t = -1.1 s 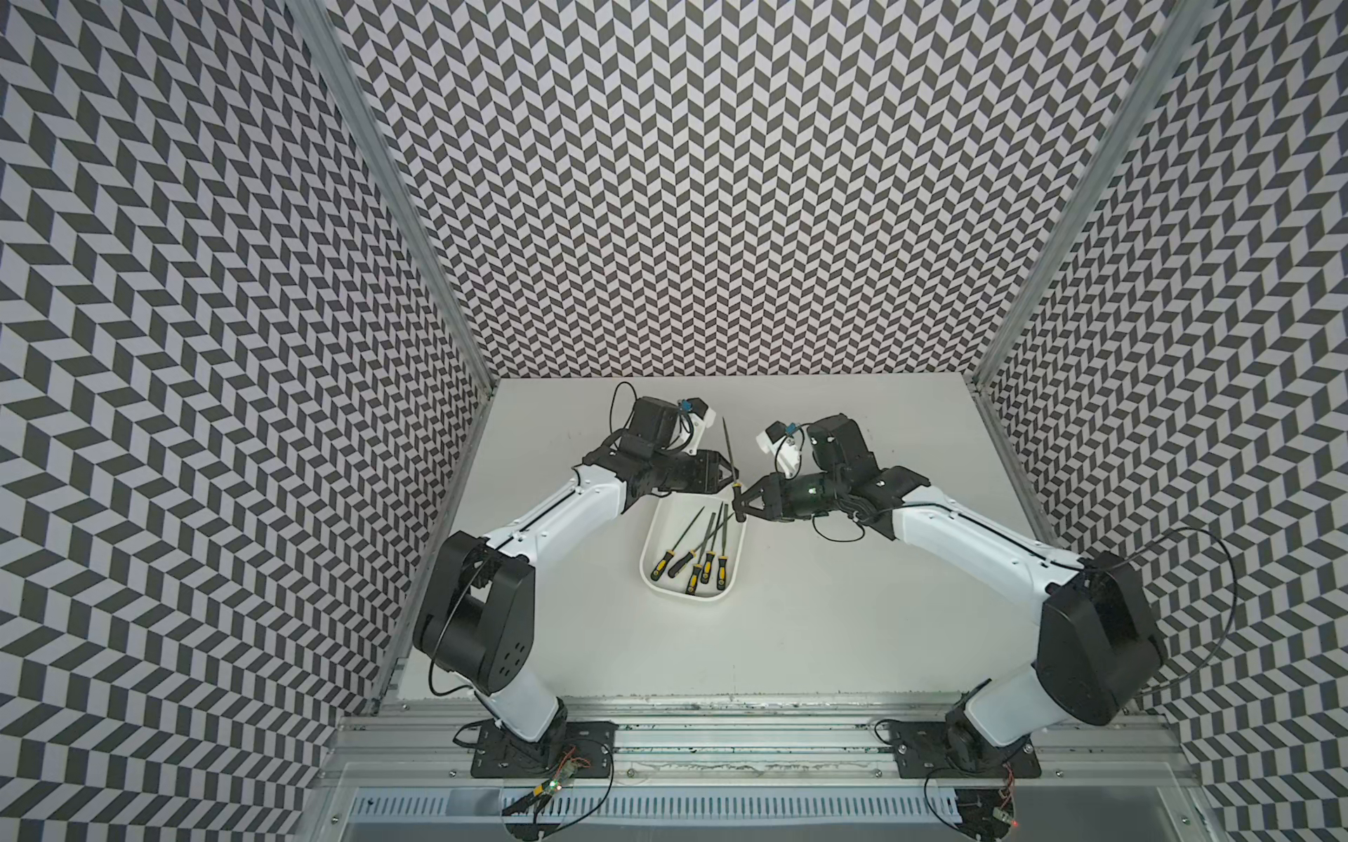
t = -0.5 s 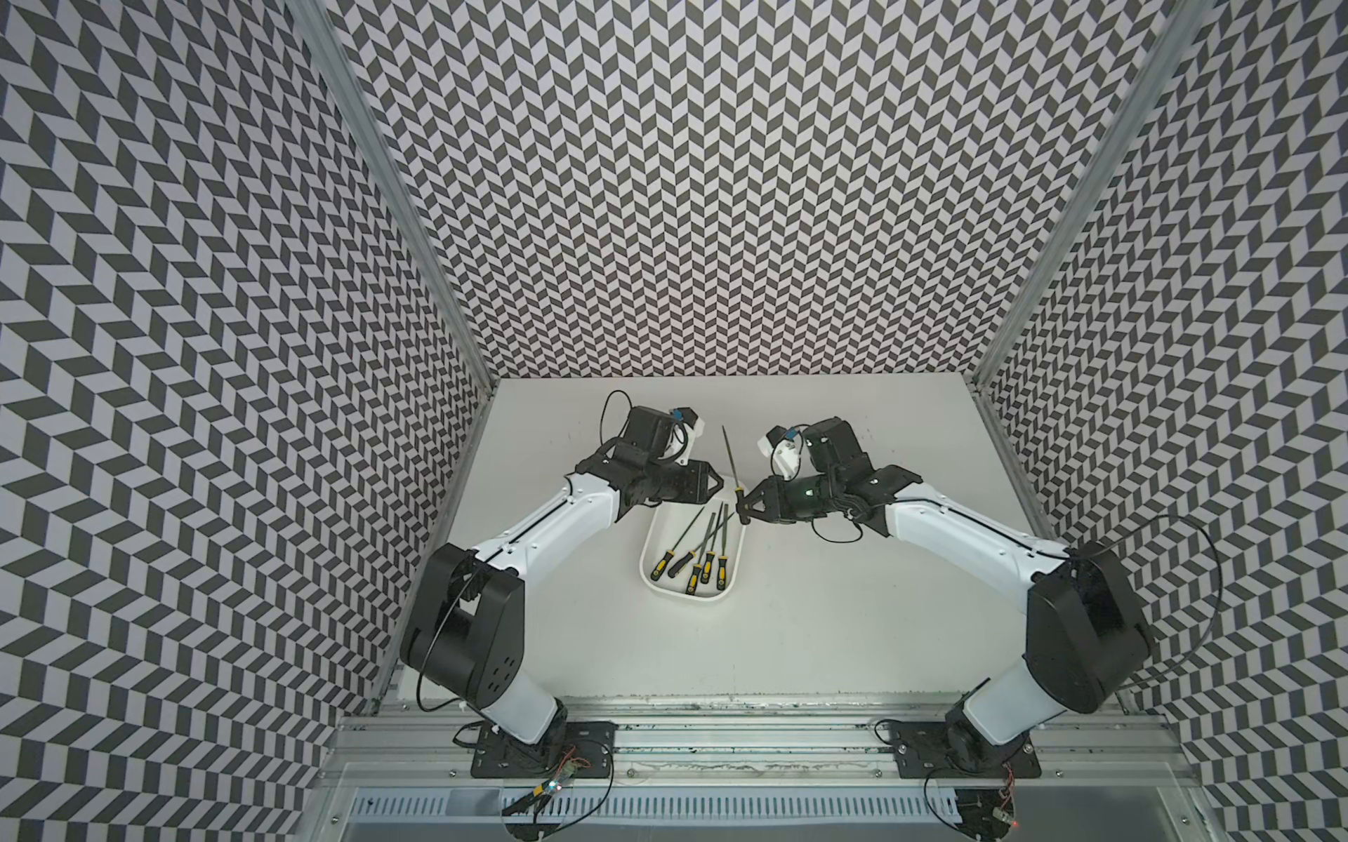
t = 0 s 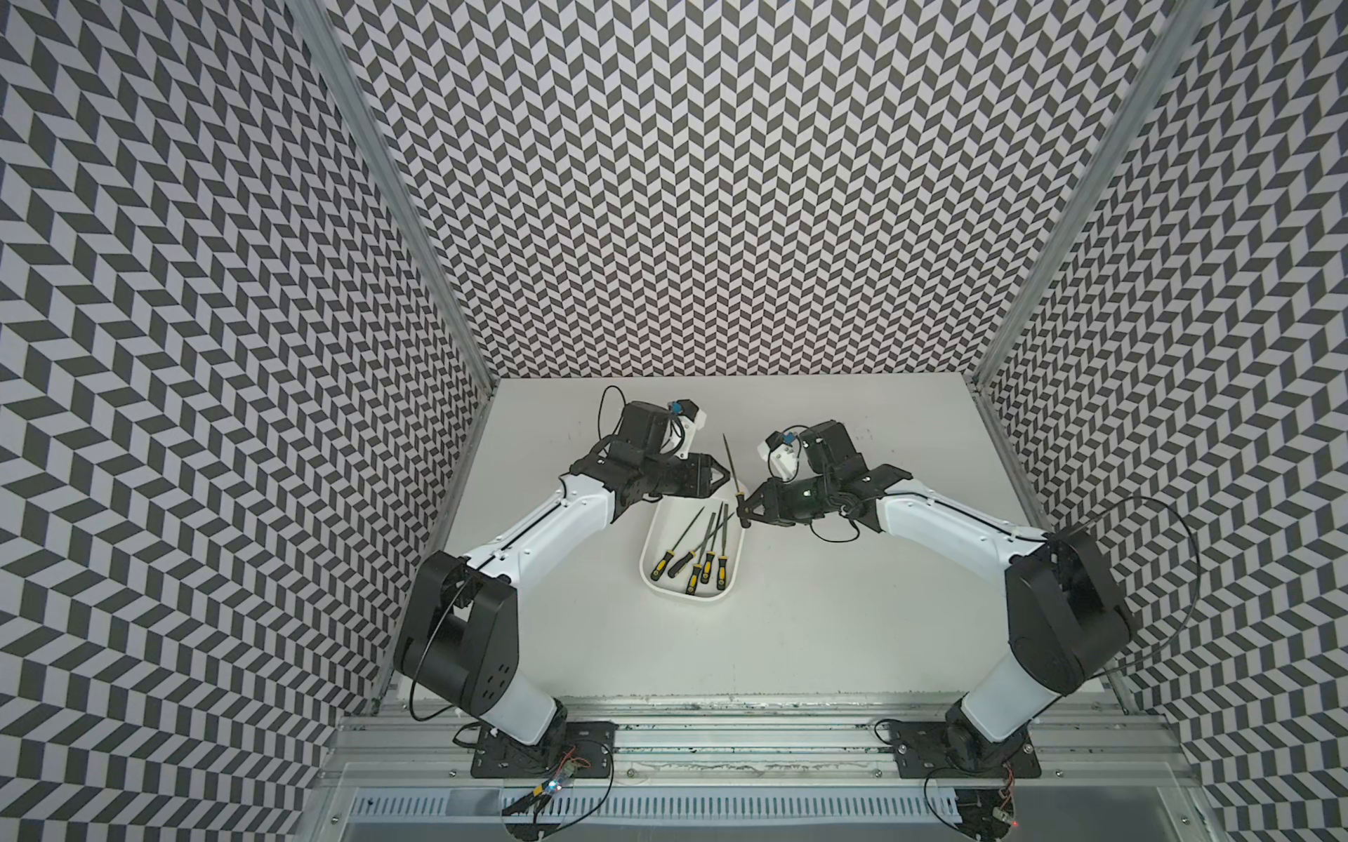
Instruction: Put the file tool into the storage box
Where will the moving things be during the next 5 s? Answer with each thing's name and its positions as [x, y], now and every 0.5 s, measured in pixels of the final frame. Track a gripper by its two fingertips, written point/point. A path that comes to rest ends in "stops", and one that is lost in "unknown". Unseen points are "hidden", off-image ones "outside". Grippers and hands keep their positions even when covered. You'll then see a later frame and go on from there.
file tool with black and yellow handle: [737, 486] [725, 480] [725, 474] [680, 528] [672, 552] stops
robot's left gripper: [712, 475]/[729, 476] [716, 473]/[734, 474] [732, 466]/[733, 467] [686, 523]/[688, 523] [676, 538]/[680, 539] [667, 525]/[685, 529] [636, 450]/[686, 452] [529, 472]/[580, 455] [501, 494]/[553, 478] [533, 485]/[584, 479] [545, 482]/[596, 481]
robot's right gripper: [738, 512]/[743, 513] [726, 505]/[731, 506] [719, 503]/[730, 505] [733, 500]/[749, 504] [745, 500]/[761, 505] [749, 504]/[765, 509] [818, 480]/[848, 492] [905, 486]/[959, 504] [905, 484]/[959, 496] stops

